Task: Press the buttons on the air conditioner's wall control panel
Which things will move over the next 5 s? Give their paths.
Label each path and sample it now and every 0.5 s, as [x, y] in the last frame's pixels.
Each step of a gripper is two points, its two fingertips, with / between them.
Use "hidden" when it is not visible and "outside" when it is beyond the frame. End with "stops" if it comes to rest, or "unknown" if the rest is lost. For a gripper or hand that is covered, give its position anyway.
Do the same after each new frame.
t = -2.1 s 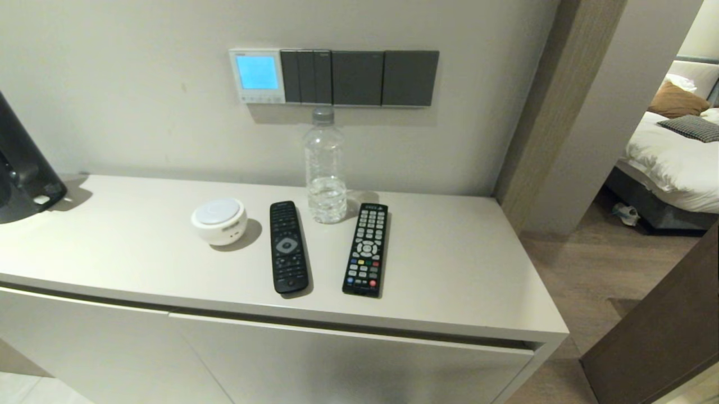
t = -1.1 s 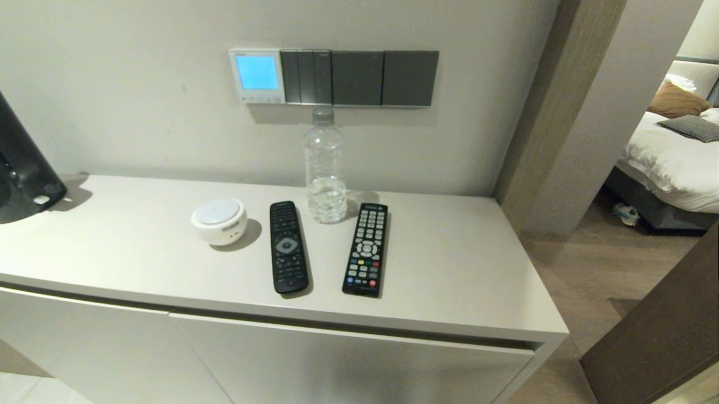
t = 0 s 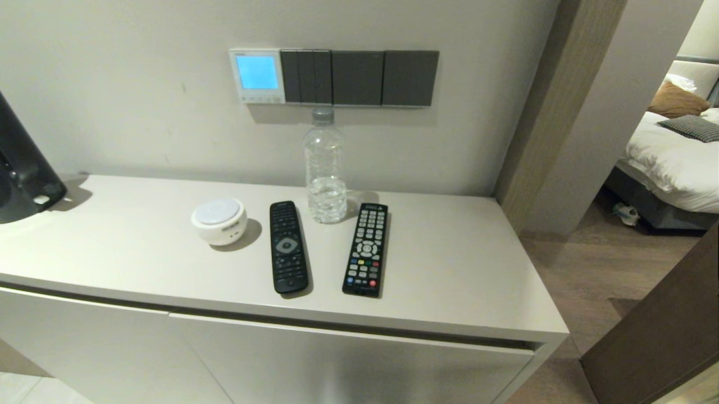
robot's left gripper: outside [5, 81]/[7, 81] [118, 55]/[119, 54] [204, 64]/[205, 63] [252, 90]/[253, 90] [272, 94]/[273, 94] [285, 103]/[286, 103] [279, 101]/[280, 101] [275, 100]/[276, 100] [270, 100]/[271, 100] [269, 100]/[270, 100]

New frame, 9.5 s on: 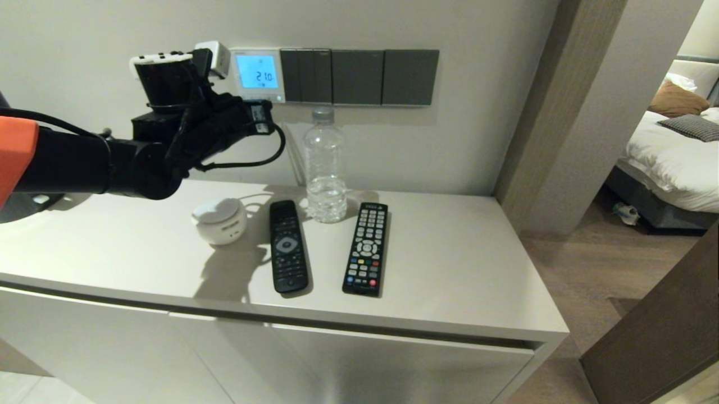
robot's left gripper: [265, 102]/[266, 102] [261, 99]/[262, 99] [263, 99]/[264, 99] [265, 101]/[266, 101] [261, 100]/[262, 100] [251, 91]/[252, 91] [239, 82]/[240, 82] [242, 86]/[243, 86] [257, 94]/[258, 94] [262, 98]/[263, 98] [264, 100]/[265, 100]

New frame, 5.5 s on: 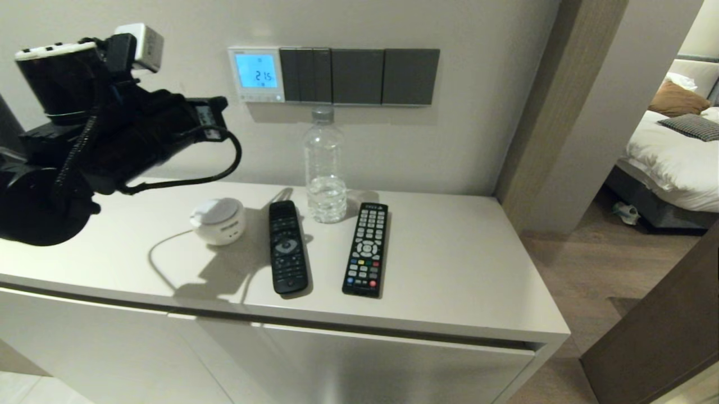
robot's left gripper: [220, 97]/[221, 97] [104, 111]/[105, 111] outside outside outside outside outside outside stops

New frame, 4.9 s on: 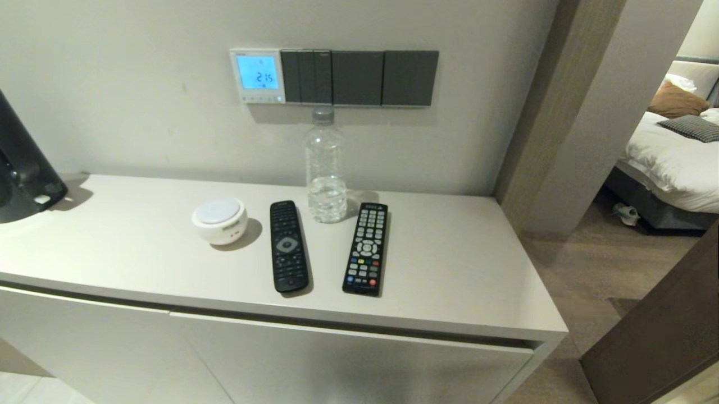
robot's left gripper: outside outside outside outside outside outside outside outside [156, 81]/[157, 80] [234, 85]/[235, 84] [270, 93]/[271, 93]

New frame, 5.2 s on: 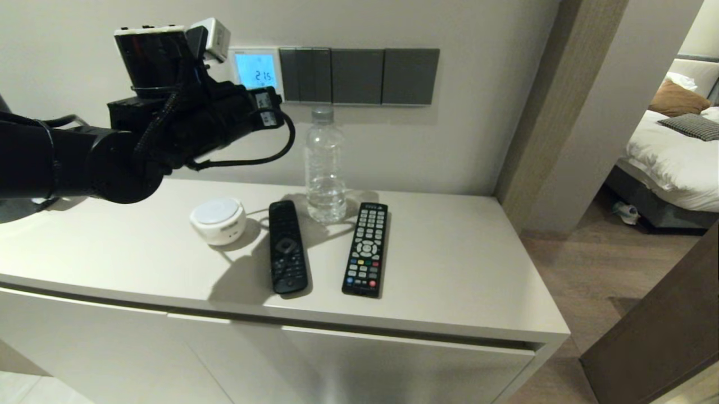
robot's left gripper: [275, 96]/[276, 96] [279, 97]/[280, 97] [280, 98]/[280, 98] [274, 98]/[275, 98] [275, 103]/[276, 103] [269, 92]/[270, 92] [247, 63]/[248, 63] [175, 58]/[176, 58] [23, 170]/[25, 170] outside outside

